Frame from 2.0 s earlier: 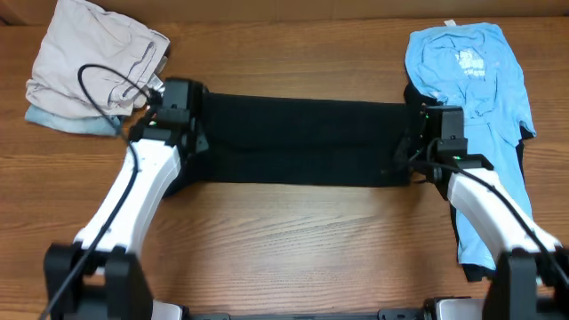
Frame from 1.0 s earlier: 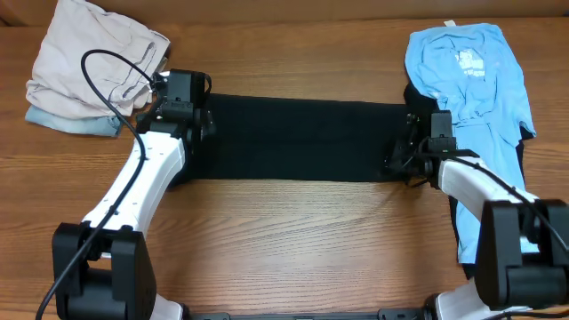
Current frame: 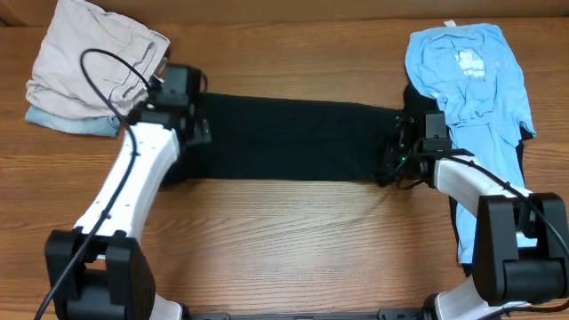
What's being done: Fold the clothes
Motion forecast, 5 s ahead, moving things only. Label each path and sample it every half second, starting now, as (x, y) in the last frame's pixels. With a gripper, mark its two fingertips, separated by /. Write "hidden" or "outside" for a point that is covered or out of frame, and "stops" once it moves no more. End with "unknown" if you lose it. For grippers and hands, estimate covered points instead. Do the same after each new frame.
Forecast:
black garment: (286, 140) (307, 146) (297, 146) (288, 146) (280, 146) (280, 146) (280, 146) (279, 150) (250, 136) (243, 131) (260, 142)
robot's left gripper: (145, 138)/(189, 129) (130, 115)/(179, 104) (140, 114)/(188, 108) (145, 117)/(192, 111) (175, 137)/(215, 137) (191, 134)/(225, 141) (204, 136)/(217, 139) (203, 143)/(203, 143) (183, 110)/(183, 110) (208, 90)/(209, 90) (268, 106)/(273, 108)
robot's right gripper: (383, 160)/(384, 160) (431, 143)/(432, 143) (368, 134)/(368, 134) (290, 151)/(325, 142) (319, 118)/(359, 116) (328, 115)/(368, 112) (330, 115)/(363, 113) (336, 128)/(337, 128) (319, 141)/(319, 141) (318, 145)/(318, 145) (347, 120)/(349, 121)

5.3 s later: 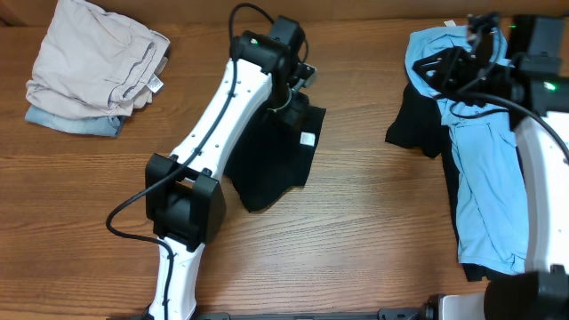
black garment: (269, 149) (269, 149) (269, 149) (267, 148) (249, 130) (245, 122) (245, 121) (245, 121) (245, 120) (235, 116) (191, 93)
robot's left gripper: (281, 117)/(302, 126) (241, 85)/(280, 97) (283, 126)/(314, 151) (279, 173)/(307, 197) (218, 153)/(248, 176) (250, 141)/(280, 163) (262, 123)/(292, 146) (260, 129)/(288, 150) (269, 133)/(281, 142) (269, 132)/(270, 132) (219, 64)/(220, 65)
robot's right gripper: (414, 67)/(420, 70) (377, 96)/(394, 103) (384, 107)/(406, 116) (400, 109)/(422, 119) (401, 108)/(424, 118) (401, 107)/(424, 118) (400, 110)/(423, 120) stops

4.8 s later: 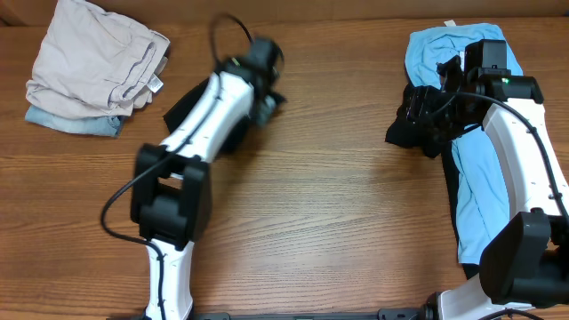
black garment: (220, 110) (148, 68) (52, 22) (25, 26) (56, 44) (75, 59) (85, 54) (86, 57) (86, 61) (85, 65) (85, 69)
robot's left gripper: (244, 109)/(245, 110) (172, 12)/(173, 12) outside outside (82, 28)/(100, 30) (88, 26)/(135, 32) (47, 16)/(93, 15) (82, 66)/(121, 60) (83, 82)/(121, 72) (60, 70)/(103, 60) outside
robot's right gripper: (399, 114)/(423, 124) (400, 114)/(423, 124) (400, 115)/(423, 125) (400, 113)/(423, 123) (400, 111)/(423, 121) (398, 110)/(427, 122) (398, 110)/(427, 122) (398, 110)/(427, 122) (398, 109)/(428, 122) (421, 65)/(465, 76) (462, 60)/(520, 72)

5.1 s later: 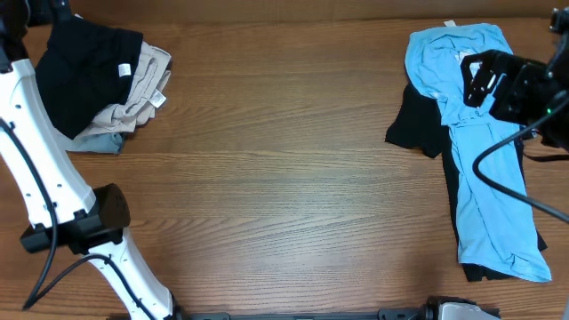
robot's left gripper: outside outside outside outside outside outside outside (45, 74)/(109, 67) (68, 152)/(131, 142) (128, 176)/(181, 176) (150, 186)/(198, 190)
robot's right gripper: (464, 63)/(522, 75) (466, 50)/(524, 63) (440, 119)/(495, 120) (409, 178)/(455, 175) (406, 182)/(452, 178) stops

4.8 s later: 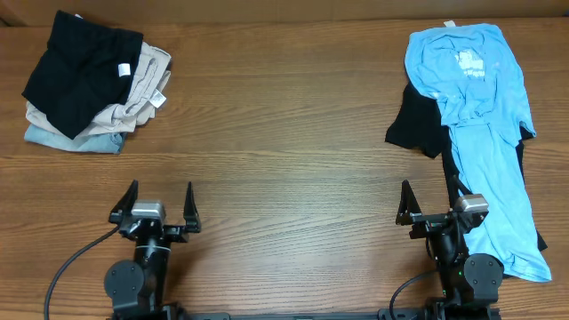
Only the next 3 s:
robot's left gripper: (139, 183)/(189, 185) (151, 187)/(200, 191) stops

